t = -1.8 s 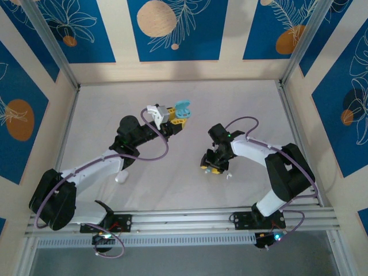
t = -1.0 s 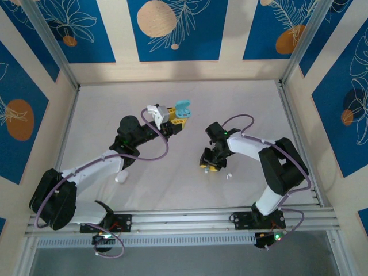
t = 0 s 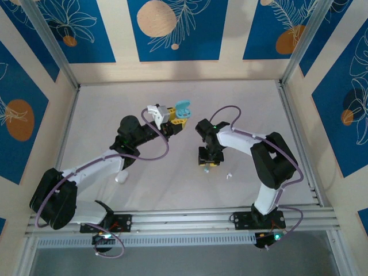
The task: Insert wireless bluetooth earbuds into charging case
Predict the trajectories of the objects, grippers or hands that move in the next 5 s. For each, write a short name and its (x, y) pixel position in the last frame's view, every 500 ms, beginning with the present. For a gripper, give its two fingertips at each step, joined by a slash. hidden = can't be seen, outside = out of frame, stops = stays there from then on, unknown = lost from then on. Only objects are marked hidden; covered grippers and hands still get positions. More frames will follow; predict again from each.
blue charging case: (183, 110) (183, 110) (183, 109) (183, 109) (183, 109) (183, 109) (186, 111) (192, 113) stops
blue earbud: (206, 170) (206, 170) (206, 170) (206, 170) (206, 170) (206, 145) (207, 132) (198, 121) (192, 118) stops
robot's left gripper: (183, 112)/(186, 118) (183, 112)/(186, 117) (183, 111)/(186, 117) (182, 111)/(186, 117) (182, 111)/(186, 117) (183, 111)/(187, 117) (185, 113)/(189, 118) (193, 117)/(196, 123) stops
robot's right gripper: (207, 161)/(214, 161) (207, 164)/(212, 164) (207, 164)/(212, 164) (207, 164)/(212, 164) (208, 164)/(211, 164) (207, 139)/(210, 140) (208, 123)/(209, 125) (201, 111)/(203, 111) (194, 108)/(196, 109) stops

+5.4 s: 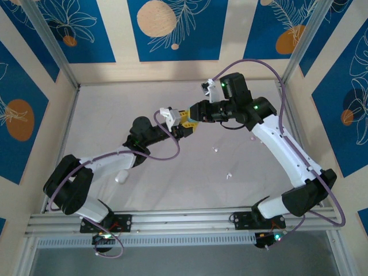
blue charging case: (194, 114) (194, 113) (194, 113) (194, 113) (194, 113) (195, 114) (195, 114) (196, 113) (199, 113) (202, 113) (203, 115)
robot's left gripper: (195, 115)/(198, 121) (194, 115)/(198, 121) (194, 115)/(198, 121) (194, 114)/(197, 120) (194, 115)/(197, 121) (194, 115)/(197, 121) (196, 112)/(199, 119) (196, 111)/(199, 117) (196, 109)/(201, 118) (193, 107)/(201, 121) (174, 101)/(187, 112)
robot's right gripper: (193, 109)/(197, 109) (192, 108)/(197, 108) (193, 107)/(199, 107) (197, 103)/(203, 103) (207, 93)/(214, 96) (199, 100)/(206, 104) (200, 107)/(204, 112) (198, 107)/(200, 113) (198, 107)/(199, 110) (207, 104)/(208, 107) (209, 111)/(211, 114)

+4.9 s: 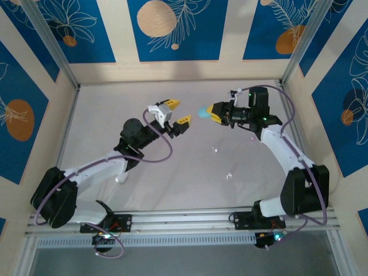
blue charging case: (205, 113) (197, 126) (193, 127) stops
white charging case: (122, 177) (122, 177) (122, 177) (122, 177) (122, 177) (122, 177) (123, 177) (124, 177) hidden hidden (188, 135)
robot's left gripper: (180, 103)/(191, 115) (160, 106)/(174, 114) (154, 112)/(168, 118) (148, 123)/(163, 127) (122, 145)/(140, 144) (111, 170)/(132, 166) (115, 176)/(134, 173) (120, 177)/(132, 175) (126, 173)/(135, 172) (167, 148)/(174, 152) (184, 135)/(188, 142)
robot's right gripper: (211, 107)/(212, 110) (201, 122)/(203, 125) (195, 124)/(198, 127) (199, 126)/(204, 131) (209, 117)/(216, 121) (212, 119)/(219, 123) (212, 121)/(219, 125) (212, 122)/(219, 126) (211, 123)/(219, 127) (219, 126)/(224, 131) (209, 125)/(213, 128)

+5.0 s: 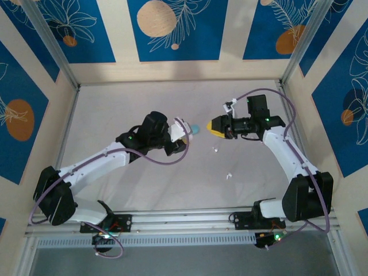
white charging case: (188, 135) (189, 135) (189, 136) (191, 133) (198, 125) (200, 119) stops
robot's left gripper: (184, 135)/(188, 142) (186, 135)/(189, 142) (187, 135)/(190, 143) (185, 131)/(192, 146) (179, 117)/(187, 129) (196, 111)/(198, 120) (201, 114)/(201, 121) (202, 115)/(202, 119) stops
robot's right gripper: (209, 125)/(213, 128) (194, 130)/(198, 133) (189, 133)/(194, 134) (192, 131)/(194, 132) (203, 117)/(204, 117) (205, 110)/(206, 108) stops

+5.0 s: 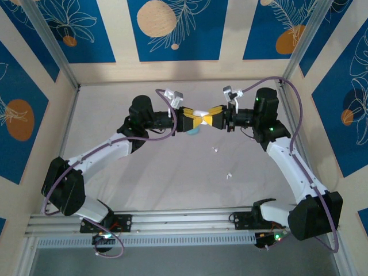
white charging case: (201, 117) (198, 117) (195, 117) (192, 116) (191, 116) stops
white earbud: (229, 175) (229, 175) (229, 175) (229, 175) (229, 175) (229, 175) (228, 175) (224, 174) (219, 174) stops
robot's left gripper: (201, 117)/(202, 120) (200, 120)/(201, 123) (196, 120)/(198, 124) (191, 118)/(193, 121) (189, 116)/(191, 120) stops
robot's right gripper: (206, 110)/(207, 108) (207, 106)/(210, 104) (209, 107)/(213, 105) (236, 121)/(243, 125) (231, 155)/(237, 159) (229, 160)/(237, 164) (229, 168)/(238, 171) (233, 173)/(238, 174) (223, 172)/(228, 172) (221, 169)/(226, 170) (223, 165)/(230, 167)

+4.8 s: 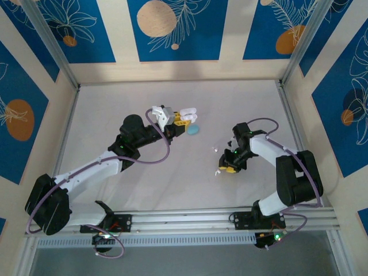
white charging case: (188, 116) (188, 115) (188, 115) (187, 114) (187, 114) (187, 114) (185, 113) (182, 112) (176, 110) (167, 107) (166, 106)
white earbud: (217, 172) (217, 172) (213, 171) (212, 172) (209, 174) (202, 176) (202, 176) (208, 175) (215, 173) (221, 171) hidden
robot's left gripper: (187, 117)/(189, 120) (187, 116)/(189, 120) (187, 116)/(189, 120) (186, 116)/(188, 119) (186, 116)/(188, 119) (186, 115)/(188, 119) (184, 114)/(186, 118) (183, 114)/(186, 118) (174, 112)/(177, 116) (166, 109)/(170, 112) (166, 109)/(169, 112)
robot's right gripper: (225, 166)/(231, 168) (220, 169)/(226, 171) (214, 164)/(220, 166) (212, 161)/(219, 163) (209, 168)/(215, 169) (200, 169)/(206, 169) (202, 166)/(209, 167) (205, 172)/(209, 173) (223, 167)/(226, 167) (217, 168)/(221, 167) (208, 170)/(212, 169)

